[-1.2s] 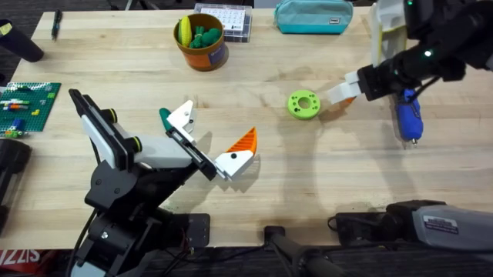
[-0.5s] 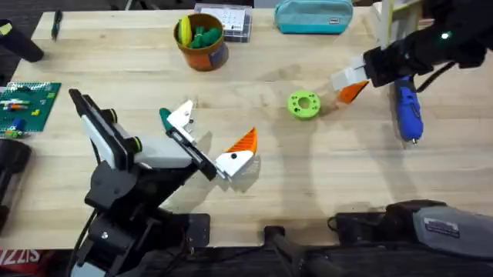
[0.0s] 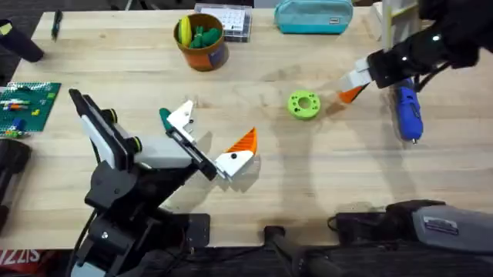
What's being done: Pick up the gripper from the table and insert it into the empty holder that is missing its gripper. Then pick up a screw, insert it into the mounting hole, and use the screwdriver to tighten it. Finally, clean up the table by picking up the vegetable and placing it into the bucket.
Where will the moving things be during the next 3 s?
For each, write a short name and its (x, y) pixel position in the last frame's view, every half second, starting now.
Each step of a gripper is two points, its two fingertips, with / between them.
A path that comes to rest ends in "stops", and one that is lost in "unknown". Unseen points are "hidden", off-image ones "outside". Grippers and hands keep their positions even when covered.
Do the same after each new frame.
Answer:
robot's right gripper: (351, 82)/(388, 68) (355, 91)/(387, 77) (349, 92)/(375, 82) (345, 95)/(359, 88) (346, 95)/(358, 90) (350, 94)/(360, 89) (352, 93)/(361, 89)

